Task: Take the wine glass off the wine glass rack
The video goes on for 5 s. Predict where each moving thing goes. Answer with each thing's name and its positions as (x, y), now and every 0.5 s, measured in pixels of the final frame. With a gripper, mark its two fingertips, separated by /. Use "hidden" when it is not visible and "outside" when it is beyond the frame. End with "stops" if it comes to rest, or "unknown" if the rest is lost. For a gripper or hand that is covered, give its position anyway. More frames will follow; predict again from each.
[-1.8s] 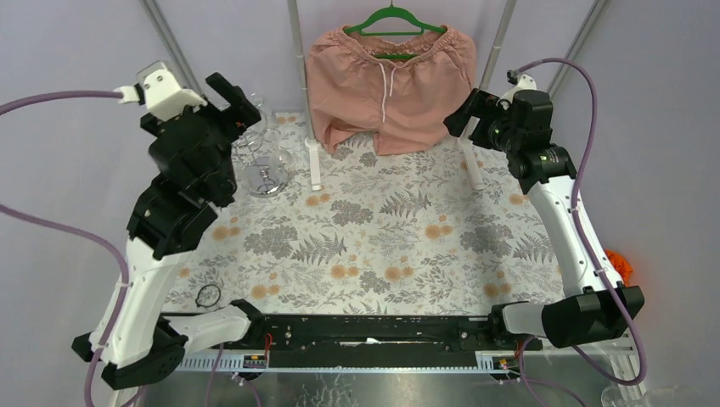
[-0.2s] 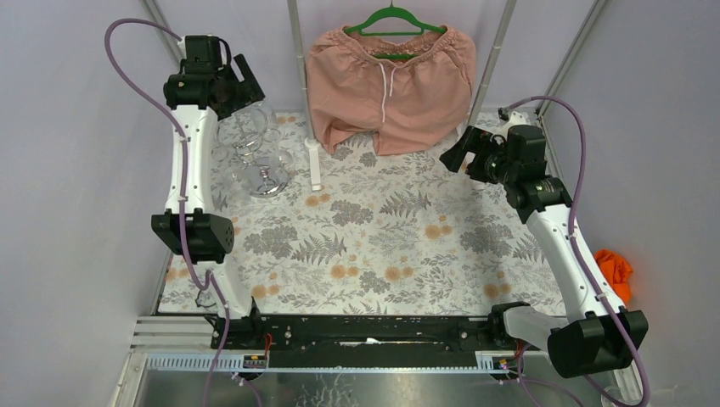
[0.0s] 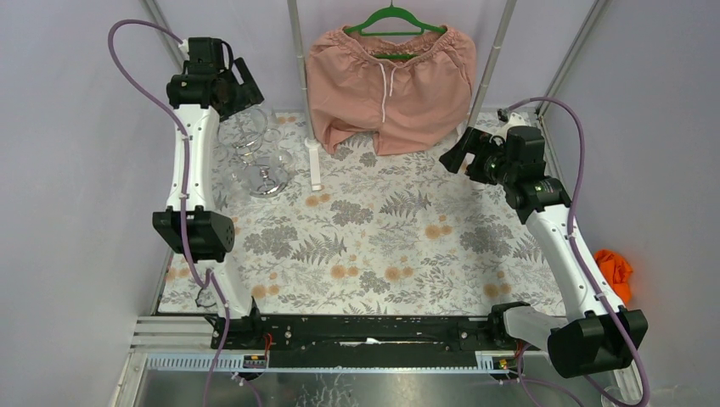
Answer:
chrome wire wine glass rack: (258, 153) (258, 153) (258, 153) (258, 153) (258, 153) (258, 153) (259, 156) (262, 161) (271, 171) (283, 194) (305, 204)
clear wine glass: (262, 115) (262, 115) (262, 115) (262, 115) (262, 115) (262, 115) (266, 118) (272, 123) (285, 132) (307, 154) (334, 165)
robot's left gripper: (224, 115)/(255, 99) (231, 124)/(258, 111) (226, 121)/(250, 110) (227, 112)/(242, 104) (229, 109)/(234, 107) (230, 110)/(234, 108) (233, 111)/(237, 109) (239, 120)/(244, 118) (258, 131)/(262, 130) (271, 157)/(276, 156) (305, 173)/(310, 172)
robot's right gripper: (441, 158)/(468, 167) (440, 161)/(467, 170) (439, 164)/(464, 173) (439, 166)/(459, 173) (438, 168)/(456, 174) (438, 171)/(454, 177) (440, 172)/(451, 176) (440, 173)/(451, 177) stops

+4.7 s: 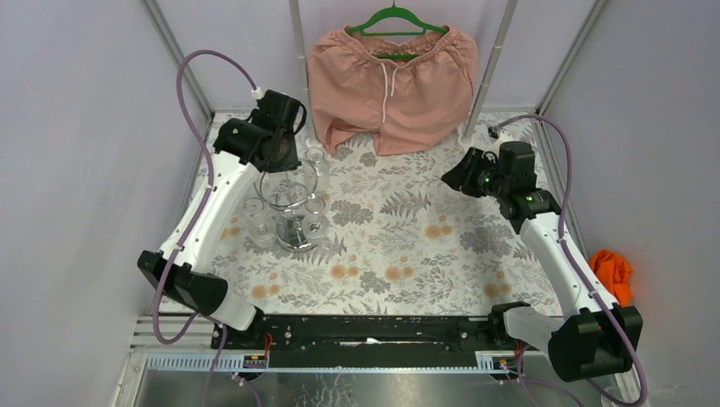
chrome wire wine glass rack: (289, 206) (320, 202) (351, 198) (369, 193) (376, 187) stops
clear wine glass: (317, 165) (350, 165) (383, 164) (401, 160) (407, 153) (410, 151) (410, 155) stops
robot's left gripper: (285, 166)/(290, 166) (321, 176)/(326, 176) (353, 160)/(358, 160) (374, 144)/(379, 144) (376, 133)/(381, 133) (379, 130)/(384, 130) (378, 138)/(383, 138) (377, 142)/(382, 142) (375, 143)/(381, 143) (373, 143)/(389, 144) (343, 136)/(364, 135)
robot's right gripper: (442, 177)/(451, 180) (444, 179)/(453, 181) (449, 178)/(467, 184) (452, 177)/(474, 185) (453, 176)/(476, 185) (453, 176)/(476, 185) (452, 176)/(475, 185) (450, 176)/(473, 185) (448, 176)/(470, 185) (447, 176)/(470, 185) (444, 172)/(465, 181)

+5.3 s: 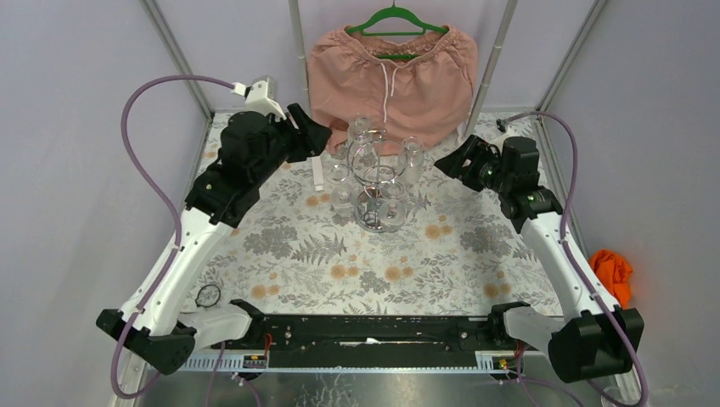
robot's left gripper: (315, 135)/(335, 132) (318, 135)/(335, 130) (317, 136)/(332, 131) (317, 139)/(331, 133) (320, 140)/(333, 135) (323, 145)/(335, 139) (323, 147)/(335, 141) stops
robot's right gripper: (436, 162)/(452, 172) (425, 146)/(434, 154) (420, 142)/(426, 149) (419, 143)/(423, 148) (417, 145)/(420, 149) (415, 149)/(417, 154) (415, 151)/(416, 154) (417, 149)/(417, 150) (416, 152)/(416, 153) (415, 150)/(415, 151) (415, 151)/(417, 160)

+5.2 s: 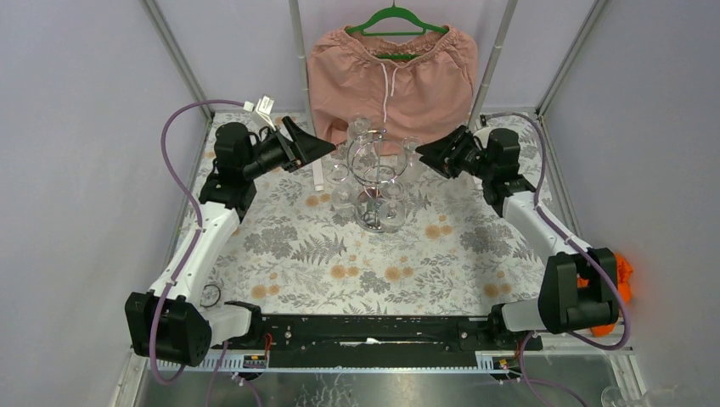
robot's left gripper: (325, 152)/(336, 145) (325, 152)/(336, 146) (325, 153)/(336, 146) (326, 153)/(337, 146) (326, 153)/(337, 146) (326, 153)/(337, 146) (326, 154)/(337, 146) (326, 154)/(337, 147) (352, 120)/(366, 113) (384, 123)/(397, 117) (399, 130)/(411, 125)
robot's right gripper: (417, 148)/(421, 157) (421, 142)/(428, 150) (417, 137)/(421, 143) (418, 135)/(419, 135) (416, 133)/(417, 135) (417, 136)/(417, 136) (418, 134)/(418, 134) (426, 130)/(426, 130) (427, 127)/(427, 127) (425, 125)/(425, 125) (420, 124)/(420, 124)

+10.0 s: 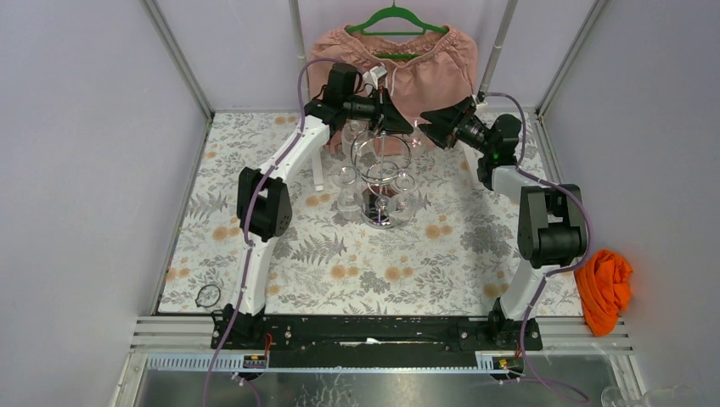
clear wine glass: (416, 138) (418, 136) (419, 133) (417, 118) (413, 100) (409, 82) (403, 106) (398, 136) stops
robot's left gripper: (409, 128)/(409, 127) (409, 124)/(410, 123) (412, 121)/(413, 120) (416, 108)/(417, 107) (419, 93)/(420, 92) (402, 75)/(402, 75) (370, 144)/(370, 144) (371, 144)/(369, 144) (372, 144)/(371, 144) (373, 144)/(371, 144) (379, 142)/(372, 143)
robot's right gripper: (423, 112)/(419, 124) (431, 115)/(428, 128) (438, 117)/(434, 130) (443, 123)/(439, 135) (446, 124)/(441, 136) (453, 122)/(446, 134) (462, 125)/(451, 129) (445, 149)/(430, 145) (428, 138)/(412, 138) (420, 136)/(416, 136) (420, 135)/(416, 135)

